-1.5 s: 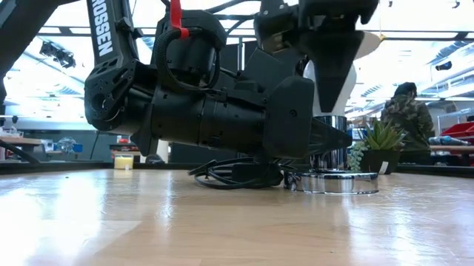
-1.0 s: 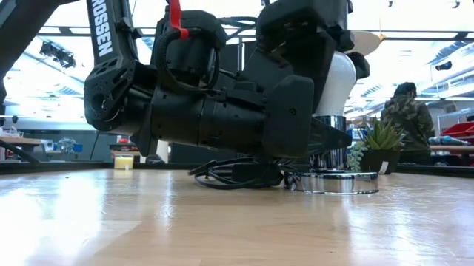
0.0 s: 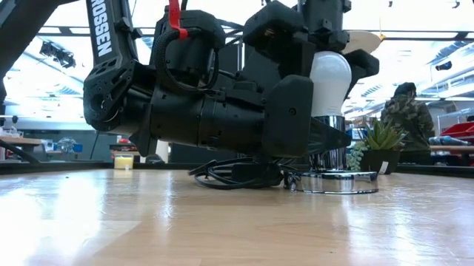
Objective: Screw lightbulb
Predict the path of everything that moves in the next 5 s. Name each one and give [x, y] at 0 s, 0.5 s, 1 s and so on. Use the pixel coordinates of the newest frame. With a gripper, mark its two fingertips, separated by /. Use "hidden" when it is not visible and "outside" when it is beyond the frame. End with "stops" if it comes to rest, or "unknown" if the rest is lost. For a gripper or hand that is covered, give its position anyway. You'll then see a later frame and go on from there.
robot's right gripper: [296, 113]/[329, 122] [299, 81]/[320, 101] [345, 66]/[309, 85] [357, 81]/[298, 90] [359, 104]/[304, 112] [346, 107]/[304, 113] [329, 106]/[307, 115] [309, 106]/[323, 116] [301, 102]/[329, 114] [282, 38]/[298, 65] [366, 39]/[363, 52]

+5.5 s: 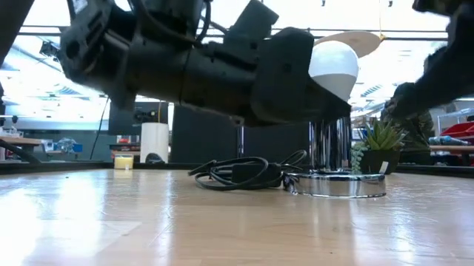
white lightbulb: [331, 75] [330, 75] [331, 75] [333, 74] [348, 64] [332, 76] [334, 77] [334, 77] [333, 77] [330, 79] [330, 80]
robot's left gripper: [322, 119]/[349, 116] [307, 110]/[332, 105] [305, 104]/[328, 96] [310, 95]/[335, 87] [323, 64]/[339, 60] [300, 74]/[310, 77] [290, 71]/[301, 74] [278, 114]/[294, 119] [288, 140]/[306, 138] [304, 149]/[325, 148] [315, 136]/[336, 131]
robot's right gripper: [398, 105]/[392, 114] [366, 107]/[359, 123] [360, 109]/[355, 122] [357, 94]/[351, 111] [357, 95]/[351, 111] [345, 99]/[343, 115] [347, 101]/[343, 117] [348, 102]/[344, 119] [340, 104]/[338, 119] [336, 105]/[335, 122] [333, 109]/[333, 124]

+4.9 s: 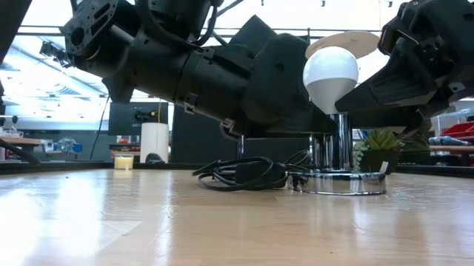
robot's left gripper: [310, 138]/[332, 133] [313, 136]/[334, 133] [324, 135]/[343, 131] [324, 137]/[339, 134] [324, 137]/[337, 134] [324, 139]/[337, 136] [321, 140]/[334, 139] [320, 141]/[333, 140] [317, 141]/[331, 140] [317, 145]/[332, 145] [295, 123]/[307, 120]
robot's right gripper: [334, 108]/[334, 124] [333, 109]/[333, 124] [335, 109]/[333, 124] [334, 109]/[333, 124] [334, 109]/[333, 125] [336, 109]/[333, 125] [372, 110]/[363, 126] [369, 70]/[377, 91] [361, 48]/[371, 69] [356, 38]/[358, 66] [354, 39]/[356, 67]

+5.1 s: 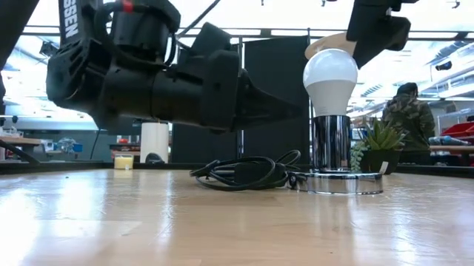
robot's left gripper: [290, 120]/[302, 117] [307, 139]/[322, 140] [320, 146]/[345, 147] [326, 151]/[347, 154] [330, 152]/[345, 154] [328, 152]/[344, 155] [328, 153]/[343, 155] stops
robot's right gripper: [351, 40]/[354, 68] [349, 40]/[351, 67] [338, 31]/[342, 61] [336, 31]/[341, 60] [329, 23]/[339, 49] [362, 42]/[370, 68] [340, 75]/[360, 100] [300, 89]/[331, 111] [298, 105]/[328, 124] [302, 108]/[328, 125] [309, 112]/[331, 126]

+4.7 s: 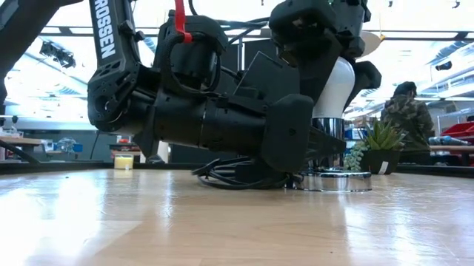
robot's right gripper: [308, 111]/[330, 125] [313, 112]/[331, 125] [333, 113]/[310, 121] [344, 120]/[299, 116] [337, 123]/[293, 112] [362, 91]/[294, 91] [293, 74]/[295, 93] [286, 83]/[327, 103] [301, 101]/[345, 117] [297, 115]/[336, 129] [301, 104]/[338, 117]

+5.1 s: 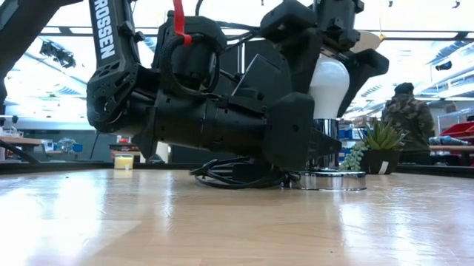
white lightbulb: [325, 86] [333, 87] [338, 87] [338, 87] [340, 87] [338, 87] [339, 87] [339, 88] [337, 88] [334, 88] [328, 87]
chrome lamp base with socket: [324, 160] [331, 160] [338, 160] stops
black coiled power cord: [241, 174] [248, 174] [253, 174] stops
robot's left gripper: [323, 153]/[339, 155] [335, 155]/[353, 157] [333, 153]/[351, 156] [333, 154]/[351, 157] [333, 156]/[351, 159] [333, 156]/[351, 159] [332, 156]/[350, 159] [332, 156]/[350, 159] [332, 156]/[350, 159] [332, 156]/[350, 159] [332, 152]/[351, 154]
robot's right gripper: [300, 103]/[337, 116] [316, 110]/[348, 112] [315, 107]/[349, 107] [317, 106]/[343, 108] [325, 108]/[353, 117] [314, 114]/[348, 124] [318, 121]/[352, 129] [325, 123]/[344, 130] [342, 121]/[328, 131] [355, 125]/[311, 129] [348, 116]/[299, 115]

